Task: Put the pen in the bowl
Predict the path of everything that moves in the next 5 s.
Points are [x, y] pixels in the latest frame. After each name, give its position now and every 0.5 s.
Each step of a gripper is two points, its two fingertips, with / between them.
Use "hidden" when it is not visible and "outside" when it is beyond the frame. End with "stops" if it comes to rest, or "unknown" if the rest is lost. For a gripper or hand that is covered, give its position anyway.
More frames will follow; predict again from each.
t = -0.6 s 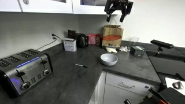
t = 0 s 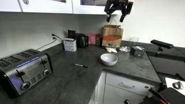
black and white marker pen: [81, 66] [81, 66] [81, 66] [81, 66] [81, 66] [81, 66] [81, 65] [83, 64] [90, 58] [97, 52] [102, 50]
gripper: [120, 22]/[108, 21] [106, 35]/[97, 37] [94, 52]/[89, 56] [87, 57]/[82, 62] [84, 61]/[80, 66] [81, 62]/[77, 67] [81, 63]/[79, 66] [81, 64]/[80, 64] [82, 58]/[82, 59] [91, 48]/[90, 49] [101, 46]/[100, 46]

